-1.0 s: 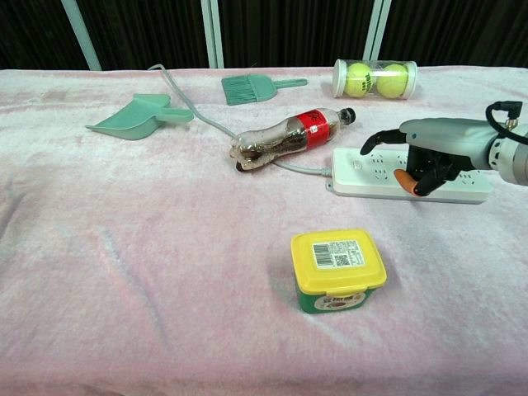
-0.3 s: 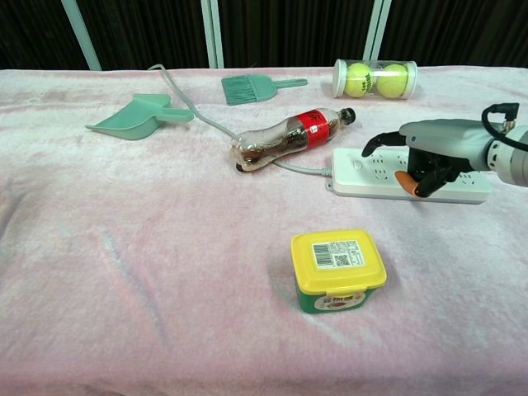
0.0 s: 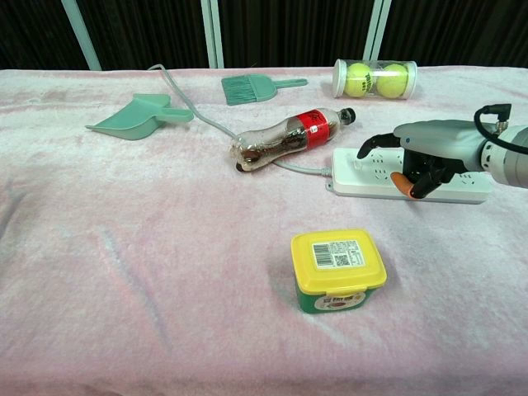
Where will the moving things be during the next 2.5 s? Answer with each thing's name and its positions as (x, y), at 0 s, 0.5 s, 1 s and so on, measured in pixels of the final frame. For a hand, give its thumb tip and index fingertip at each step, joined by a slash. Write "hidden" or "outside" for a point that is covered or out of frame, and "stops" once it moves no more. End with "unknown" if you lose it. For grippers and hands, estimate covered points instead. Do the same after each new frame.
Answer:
robot hand: (393, 175)/(359, 158) (389, 179)/(357, 163) (391, 181)/(358, 164) (391, 179)/(358, 164) (421, 135)/(392, 94) outside

